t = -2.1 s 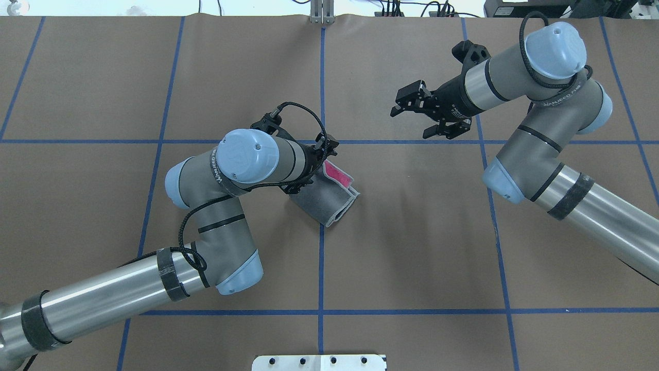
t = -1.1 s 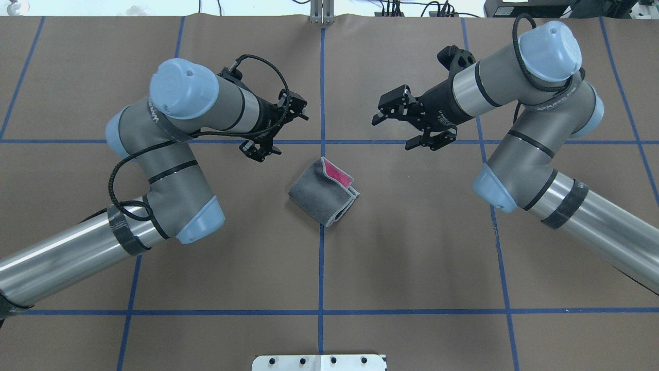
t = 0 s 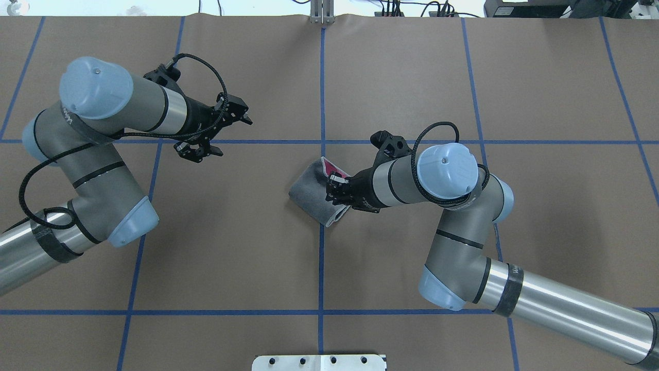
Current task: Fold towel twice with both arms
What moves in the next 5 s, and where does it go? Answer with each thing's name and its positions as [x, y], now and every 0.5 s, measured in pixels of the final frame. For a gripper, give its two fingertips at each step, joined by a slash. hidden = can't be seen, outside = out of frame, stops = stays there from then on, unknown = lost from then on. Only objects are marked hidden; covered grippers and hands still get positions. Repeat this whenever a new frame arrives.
robot's left gripper: [222, 152]/[249, 123] [220, 151]/[247, 123] [220, 151]/[246, 123] [220, 151]/[246, 122] [219, 150]/[246, 122] [219, 150]/[246, 121] [219, 150]/[245, 121] [217, 147]/[243, 118] [215, 144]/[241, 115] stops
robot's right gripper: [326, 195]/[336, 201] [321, 197]/[321, 197] [316, 202]/[316, 202] [310, 210]/[310, 210] [305, 209]/[305, 209] [300, 193]/[300, 193] [290, 184]/[290, 184] [289, 183]/[289, 183] [287, 167]/[290, 169] [286, 151]/[315, 167] [287, 162]/[320, 180]

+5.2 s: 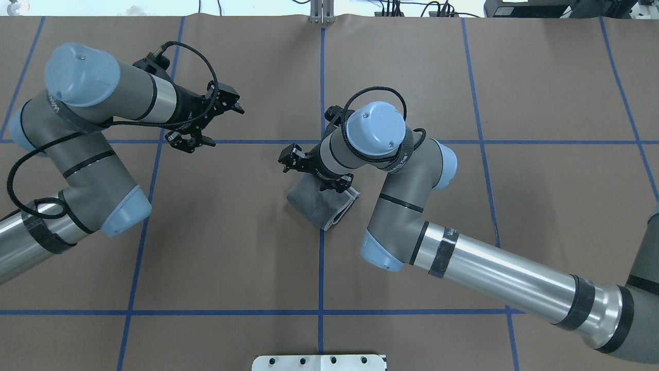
robot's left gripper: [215, 142]/[241, 113] [214, 141]/[240, 111] [206, 139]/[232, 108] [200, 141]/[226, 110] [191, 140]/[218, 111] [150, 140]/[180, 115] [59, 127]/[94, 113] outside outside outside outside
robot's right gripper: [287, 169]/[320, 186] [287, 168]/[320, 183] [284, 153]/[317, 169] [285, 149]/[318, 164] [282, 145]/[315, 160] [297, 105]/[330, 122] [386, 75]/[422, 85] [509, 71]/[548, 71] [602, 82]/[643, 83] outside outside

